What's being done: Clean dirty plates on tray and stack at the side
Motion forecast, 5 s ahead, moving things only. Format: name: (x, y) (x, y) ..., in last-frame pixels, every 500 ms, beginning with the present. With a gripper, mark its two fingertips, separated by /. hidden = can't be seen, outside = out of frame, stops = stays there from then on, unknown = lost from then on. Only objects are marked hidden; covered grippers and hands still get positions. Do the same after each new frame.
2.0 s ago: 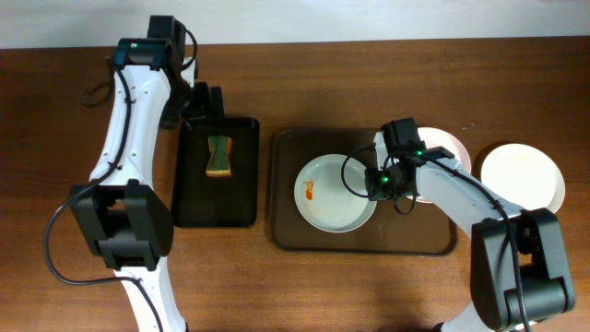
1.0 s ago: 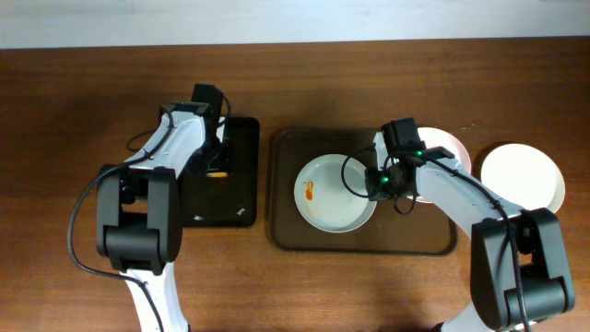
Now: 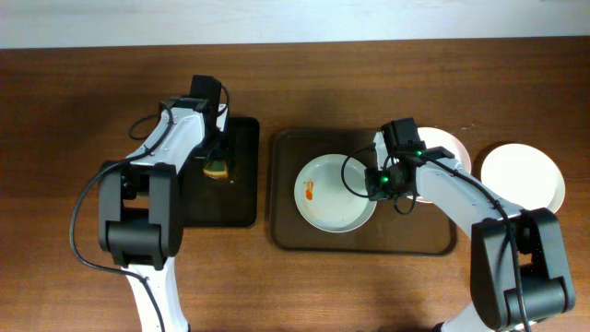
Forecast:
green and yellow sponge: (218, 161) (217, 157) (223, 154) (234, 156) (274, 164) (307, 172) (306, 179) (304, 184) stops
robot's left gripper: (222, 157)/(222, 157) (224, 155)/(224, 155) (226, 151)/(226, 151) (244, 152)/(244, 152) (285, 154)/(285, 154) (320, 167)/(320, 167) (311, 171)/(317, 174) (303, 178)/(312, 183) (299, 178)/(314, 187) stops
robot's right gripper: (375, 189)/(376, 189) (375, 189)/(375, 189) (373, 189)/(375, 189) (363, 193)/(379, 192) (365, 191)/(380, 192) (366, 190)/(378, 192) (371, 191)/(371, 191) (365, 192)/(370, 192) (359, 195)/(370, 196) (371, 195)/(377, 195) (368, 194)/(370, 194)

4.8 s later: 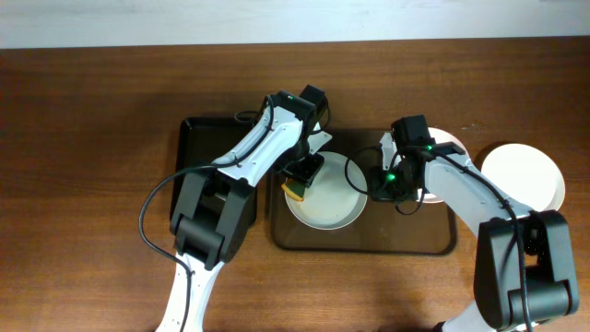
green and yellow sponge: (300, 183) (300, 182) (300, 182) (310, 190) (315, 198) (273, 184) (231, 171) (197, 160) stops
pale green plate: (325, 190) (325, 190) (325, 189) (325, 191) (325, 195) (325, 195) (325, 196) (330, 187) (348, 157) (359, 145) (341, 141)
robot's left gripper: (295, 177)/(309, 185) (295, 177)/(309, 185) (303, 178)/(304, 179) (306, 193)/(306, 193) (328, 191)/(328, 191) (231, 139)/(231, 139) (191, 161)/(231, 158) stops
robot's right gripper: (369, 194)/(374, 194) (367, 192)/(368, 192) (367, 193)/(367, 193) (367, 193)/(368, 193) (367, 193)/(367, 193) (363, 194)/(370, 196) (359, 193)/(377, 195) (369, 196)/(369, 196) (389, 149)/(389, 149) (396, 128)/(396, 128) (359, 141)/(360, 141)

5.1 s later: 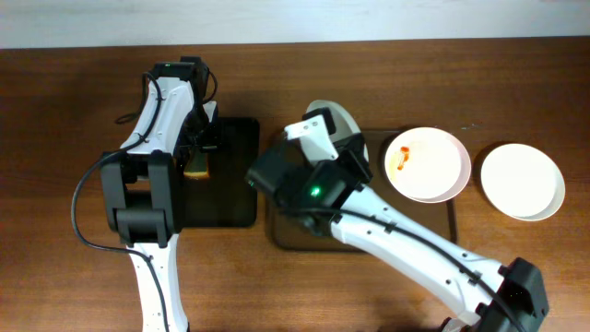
pale green plate: (336, 140) (482, 147) (537, 165) (524, 177) stops
black water basin: (216, 172) (216, 172) (216, 172) (216, 172) (216, 172) (216, 172) (216, 172) (216, 172) (227, 172) stops
robot's left gripper: (191, 161)/(231, 158) (190, 161)/(231, 158) (190, 161)/(231, 158) (190, 161)/(231, 158) (190, 161)/(231, 158) (193, 164)/(228, 162) (246, 184)/(246, 184) (253, 190)/(253, 190) (264, 205)/(264, 205) (250, 142)/(250, 142) (260, 140)/(260, 140)
robot's right gripper: (361, 138)/(361, 138) (510, 138)/(510, 138) (566, 186)/(575, 200) (482, 164)/(498, 175) (327, 171)/(345, 169) (411, 168)/(426, 170) (415, 170)/(435, 172) stops

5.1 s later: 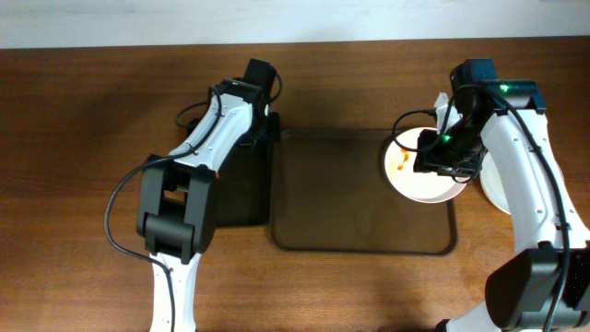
pale pink plate: (428, 165) (429, 165) (429, 165) (429, 165) (424, 165) (409, 168) (382, 173) (375, 173) (372, 173) (373, 169) (379, 175)
robot's left gripper: (264, 141)/(264, 141) (262, 148)/(266, 148) (210, 152)/(253, 152) (210, 152)/(253, 152) (210, 152)/(253, 152) (210, 152)/(253, 152) (210, 152)/(253, 152) (210, 152)/(253, 152) (210, 152)/(253, 152) (210, 152)/(253, 152) (211, 146)/(254, 146)
robot's right gripper: (416, 169)/(436, 172) (414, 165)/(439, 168) (466, 156)/(483, 162) (470, 166)/(482, 170) (456, 172)/(465, 174) (460, 176)/(460, 176) (419, 174)/(420, 174) (407, 178)/(422, 178) (405, 172)/(415, 174) (412, 173)/(412, 173) (411, 181)/(425, 182)

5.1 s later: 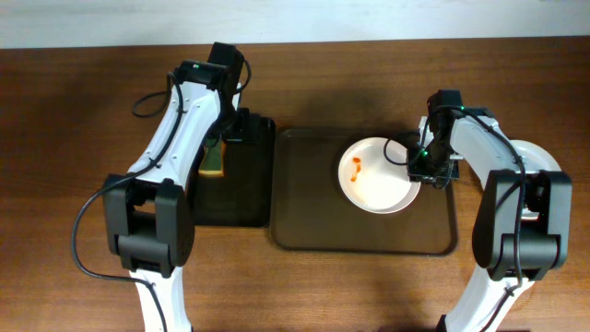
green and yellow sponge: (212, 158) (212, 158) (218, 167) (220, 168) (221, 167) (220, 167) (218, 164) (226, 163) (226, 159) (293, 142) (358, 145)
robot's left gripper: (209, 141)/(252, 142) (214, 146)/(235, 147) (218, 169)/(218, 169) (209, 158)/(242, 156) (212, 150)/(240, 148) (224, 160)/(224, 160) (222, 157)/(222, 157) (230, 155)/(230, 155) (229, 151)/(229, 151) (292, 118)/(292, 118) (370, 123)/(370, 123)
robot's right gripper: (411, 181)/(425, 182) (410, 180)/(426, 182) (410, 180)/(426, 181) (410, 180)/(426, 181) (409, 180)/(427, 181) (410, 180)/(426, 181) (406, 179)/(431, 181) (414, 178)/(419, 178) (412, 179)/(412, 179) stops

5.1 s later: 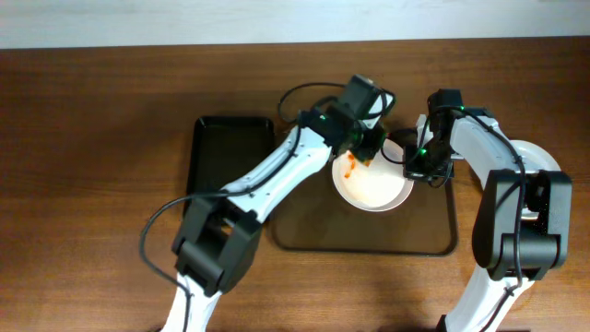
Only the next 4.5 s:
green and yellow sponge: (365, 149) (349, 166) (349, 172) (301, 170) (252, 167) (213, 165) stops
pale pink plate: (373, 173) (372, 173) (372, 175) (373, 175) (373, 175) (375, 174) (382, 167) (375, 152) (387, 150) (520, 148)
robot's left gripper: (375, 134)/(375, 134) (354, 154)/(356, 156) (357, 167)/(359, 167) (330, 114)/(330, 114) (216, 158)/(216, 158) (201, 162)/(241, 157) stops
robot's right gripper: (411, 179)/(411, 179) (410, 179)/(411, 179) (410, 179)/(410, 179) (410, 180)/(410, 180) (409, 180)/(413, 180) (409, 180)/(412, 181) (423, 165)/(424, 165) (386, 143)/(386, 143) (401, 150)/(402, 150) (580, 189)/(580, 189)

